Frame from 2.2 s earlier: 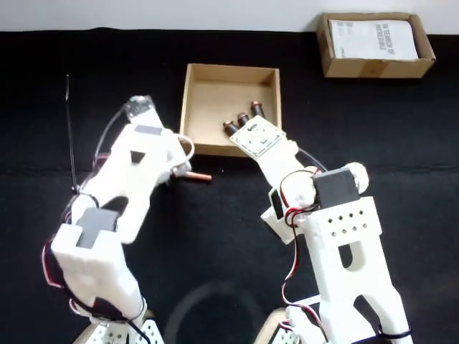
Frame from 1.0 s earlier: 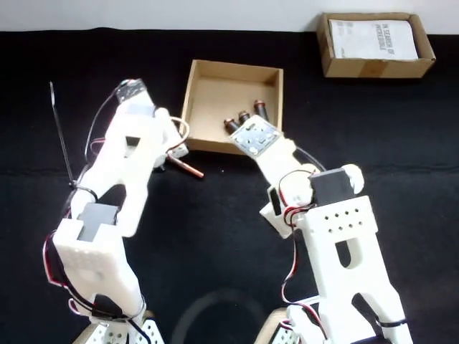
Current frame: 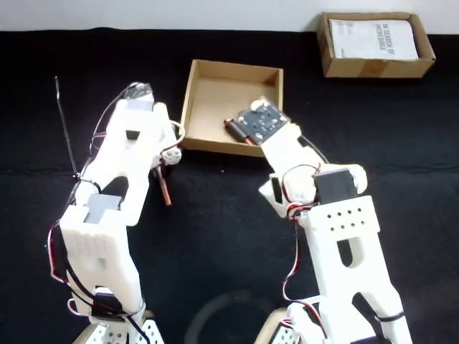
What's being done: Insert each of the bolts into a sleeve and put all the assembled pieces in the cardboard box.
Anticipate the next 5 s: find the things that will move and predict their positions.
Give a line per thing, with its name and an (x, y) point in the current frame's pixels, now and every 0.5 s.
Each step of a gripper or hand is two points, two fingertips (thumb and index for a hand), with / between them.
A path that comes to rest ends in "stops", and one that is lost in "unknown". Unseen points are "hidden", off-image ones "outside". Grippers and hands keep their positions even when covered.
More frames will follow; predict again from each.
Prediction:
copper bolt: (163, 185) (162, 168) (148, 184) (148, 175) (171, 154) (190, 156) (192, 157) (191, 155) (192, 155) (199, 159) (202, 179)
black sleeve: hidden (244, 160) (227, 198) (214, 203) (201, 201) (201, 197) (203, 195) stops
left gripper: (156, 173)/(165, 171) (156, 154)/(166, 153) (142, 170)/(152, 169) (142, 172)/(155, 171) (164, 150)/(180, 151) (181, 149)/(199, 153) (183, 150)/(201, 154) (182, 149)/(200, 153) (183, 150)/(200, 153) (191, 154)/(207, 157) (191, 171)/(215, 178)
right gripper: (267, 188)/(277, 181) (242, 167)/(255, 162) (218, 201)/(234, 194) (205, 204)/(221, 197) (191, 203)/(207, 195) (194, 200)/(207, 189) (196, 198)/(208, 187) (196, 197)/(208, 186) (197, 196)/(209, 185) (199, 197)/(212, 184) (200, 197)/(213, 185)

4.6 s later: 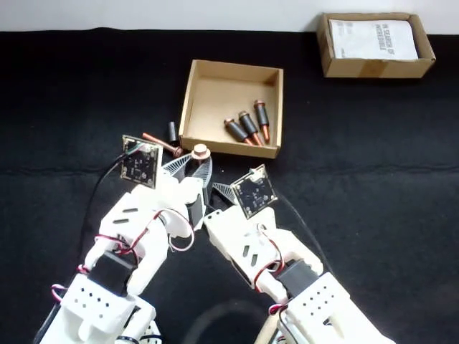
copper bolt: (201, 160) (202, 184) (211, 182) (232, 138) (222, 109) hidden hidden (232, 139) hidden (232, 138) (234, 139)
black sleeve: (206, 192) (204, 195) (212, 185) (233, 138) (223, 107) hidden hidden hidden hidden (229, 138) (232, 138)
left gripper: (192, 155)/(209, 158) (190, 175)/(216, 183) (180, 187)/(222, 197) (155, 194)/(179, 198) (113, 196)/(123, 199) (90, 215)/(98, 213) (91, 227)/(98, 225) (95, 232)/(103, 229) (95, 232)/(103, 230) (90, 233)/(98, 231) (89, 234)/(97, 231)
right gripper: (199, 197)/(213, 184) (200, 198)/(213, 185) (202, 183)/(220, 175) (222, 136)/(241, 131) (216, 109)/(233, 105) (227, 119)/(237, 112) (230, 134)/(240, 126) (219, 131)/(233, 120) (167, 121)/(186, 110) (159, 132)/(180, 121) (163, 140)/(185, 128)

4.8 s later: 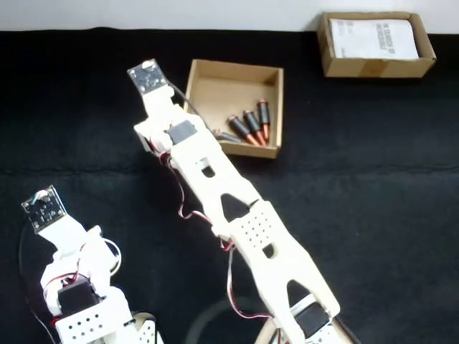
shallow open cardboard box: (232, 108) (237, 109) (241, 111) (244, 115) stops
copper bolt: (232, 138) (237, 140) (242, 142) (249, 145) (254, 148) stops
black sleeve: (229, 138) (235, 139) (241, 141) (248, 144) (253, 147) stops
copper bolt in black sleeve: (264, 118) (267, 118) (271, 117) (274, 116) stops
copper bolt in black sleeve: (254, 127) (258, 127) (262, 127) (267, 127) stops
copper bolt in black sleeve: (243, 130) (247, 131) (252, 132) (258, 134) (262, 135) stops
left gripper: (89, 234)/(97, 231) (89, 234)/(97, 231) (89, 234)/(97, 231) (89, 234)/(97, 231) (89, 234)/(96, 231) (88, 234)/(96, 231) (87, 234)/(95, 231) (87, 234)/(95, 231) (87, 234)/(95, 231) (89, 228)/(96, 227) (98, 197)/(105, 203)
right gripper: (162, 138)/(182, 127) (165, 144)/(188, 130) (168, 149)/(193, 133) (174, 154)/(198, 139) (181, 158)/(201, 143) (185, 158)/(199, 145) (190, 159)/(197, 147) (191, 153)/(195, 142) (189, 142)/(194, 131) (196, 138)/(202, 128) (239, 158)/(252, 150)

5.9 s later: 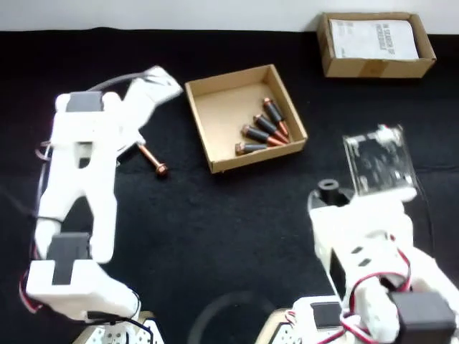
copper bolt: (152, 158) (152, 158) (151, 158) (146, 160) (145, 161) (149, 159) (154, 157) (159, 154) (161, 151) hidden (184, 85)
black sleeve: (329, 193) (343, 220) (341, 227) (342, 220) (342, 220) (340, 224) (339, 227) (338, 231) (339, 218) (313, 197) (266, 187)
left gripper: (115, 142)/(120, 159) (141, 147)/(141, 166) (149, 147)/(147, 162) (144, 150)/(142, 165) (136, 146)/(134, 162) (140, 146)/(138, 160) (147, 148)/(146, 159) (154, 150)/(153, 158) (165, 139)/(166, 148) (172, 116)/(178, 124) (176, 91)/(187, 95)
right gripper: (316, 193)/(341, 191) (332, 218)/(353, 221) (333, 225)/(350, 226) (334, 217)/(351, 218) (334, 218)/(350, 219) (332, 221)/(349, 221) (331, 224)/(348, 224) (329, 227)/(346, 226) (330, 214)/(348, 215) (302, 193)/(322, 194) (255, 184)/(274, 182)

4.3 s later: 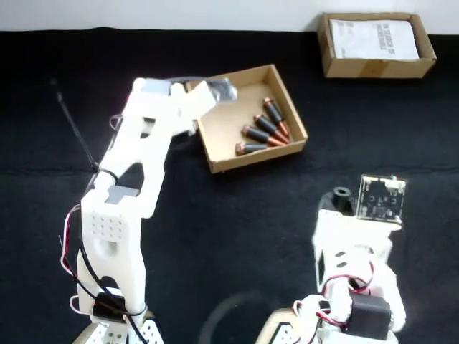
copper bolt: hidden (176, 95) (200, 88) (227, 108) (248, 125) (252, 129) (254, 138) (255, 144) (255, 158) (256, 171) (260, 146)
black sleeve: (341, 199) (270, 194) (263, 182) (260, 181) (255, 178) (255, 178) (255, 179) (255, 179) (254, 179) (256, 174) (260, 148)
left gripper: (175, 128)/(179, 136) (168, 99)/(177, 105) (192, 94)/(205, 99) (219, 112)/(234, 118) (242, 127)/(256, 132) (246, 132)/(260, 136) (248, 141)/(262, 145) (249, 147)/(262, 151) (246, 157)/(267, 166) (220, 158)/(250, 171) (174, 148)/(193, 156)
right gripper: (331, 194)/(351, 197) (259, 191)/(278, 190) (252, 179)/(272, 177) (249, 178)/(268, 174) (245, 176)/(263, 171) (245, 176)/(263, 171) (245, 176)/(263, 172) (245, 177)/(264, 172) (245, 176)/(263, 172) (246, 171)/(265, 168) (248, 146)/(269, 143)

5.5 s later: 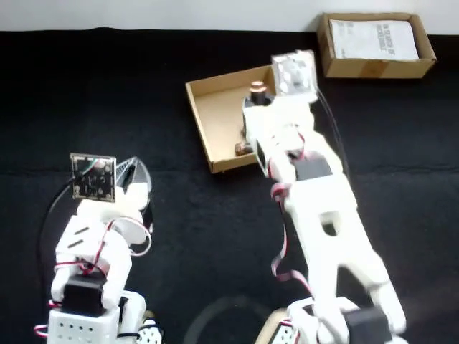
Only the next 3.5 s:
copper bolt: (254, 148) (254, 148) (254, 149) (254, 150) (254, 150) (254, 150) (250, 151) (245, 151)
copper bolt: (259, 100) (254, 115) (247, 128) (244, 136) (245, 141) (246, 144) (243, 144) (240, 145)
black sleeve: (259, 99) hidden hidden hidden hidden (240, 144) (237, 144) (233, 144)
left gripper: (133, 158)/(138, 158) (123, 180)/(128, 180) (119, 192)/(125, 193) (120, 196)/(126, 197) (121, 198)/(127, 200) (121, 200)/(127, 201) (127, 233)/(133, 234) (128, 242)/(134, 243)
right gripper: (247, 100)/(268, 97) (247, 117)/(262, 112) (244, 135)/(258, 127) (253, 155)/(270, 147) (272, 177)/(291, 171) (286, 214)/(306, 211) (300, 219)/(308, 220) (299, 235)/(306, 234)
human hand on the right: outside outside outside outside outside (444, 222)/(427, 213) (318, 156)/(305, 134) (288, 153)/(284, 145)

